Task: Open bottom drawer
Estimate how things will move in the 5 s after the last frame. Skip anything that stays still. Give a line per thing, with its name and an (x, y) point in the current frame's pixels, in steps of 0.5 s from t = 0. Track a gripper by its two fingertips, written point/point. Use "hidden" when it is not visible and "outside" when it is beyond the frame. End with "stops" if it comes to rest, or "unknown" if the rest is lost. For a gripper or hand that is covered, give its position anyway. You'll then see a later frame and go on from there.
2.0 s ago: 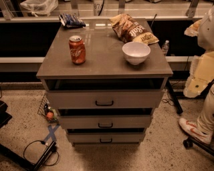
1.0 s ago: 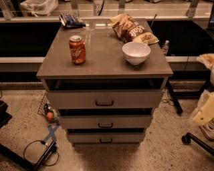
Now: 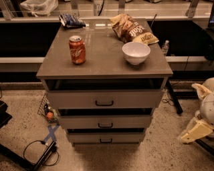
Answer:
robot gripper with yellow fingers: (192, 85)/(179, 139) (180, 97)/(167, 146) (168, 108)/(155, 154) (162, 114)/(148, 155) (160, 118)/(145, 157) (155, 122)/(142, 160) (149, 129)/(137, 164) (147, 135)/(136, 167) (142, 132)/(132, 164) (136, 130)/(127, 160) (133, 129)/(125, 157)

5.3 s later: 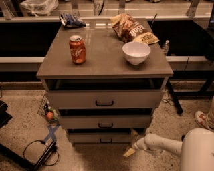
robot gripper with yellow fingers: (131, 129)/(123, 156) (127, 130)/(120, 152) (123, 130)/(118, 148) (122, 133)/(119, 143) (122, 135)/(120, 142) (121, 135)/(120, 143) (121, 135)/(120, 143) (121, 135)/(120, 143) (121, 135)/(120, 143) (121, 135)/(120, 145) (123, 133)/(119, 152)

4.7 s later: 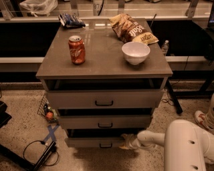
grey drawer with black handle: (105, 139) (106, 138) (106, 138) (105, 140) (105, 142) (105, 143) (105, 144) (106, 146) (106, 148) (105, 150) (106, 150)
robot gripper with yellow fingers: (121, 135)/(119, 147) (124, 131)/(119, 154) (123, 133)/(118, 152) (122, 138)/(120, 149) (122, 141)/(120, 149) (122, 144)/(121, 152) (122, 147)/(121, 155) (122, 152)/(121, 159) (122, 156)/(121, 163) (122, 159)/(122, 166) (122, 161)/(122, 168)

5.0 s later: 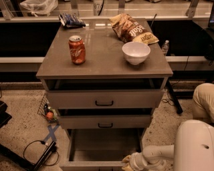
robot gripper with yellow fingers: (122, 161)/(122, 168) (123, 163)/(123, 170) (123, 164)/(124, 170) (124, 165)/(124, 170) (123, 166)/(124, 170) (125, 163)/(125, 170) (129, 154)/(126, 170) (129, 150)/(127, 170) (127, 150)/(126, 165) (126, 152)/(125, 158) (128, 152)/(128, 155)

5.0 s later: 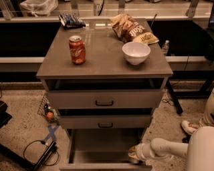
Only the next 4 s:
grey drawer with black handle: (106, 152) (106, 152) (106, 153) (105, 154) (105, 156) stops
robot gripper with yellow fingers: (128, 152)/(128, 155) (124, 153)/(124, 156) (122, 156)/(122, 159) (121, 161)/(121, 164) (119, 165)/(119, 168) (119, 168)/(119, 170) (119, 168)/(119, 170) (120, 166)/(119, 170) (120, 161)/(120, 170)

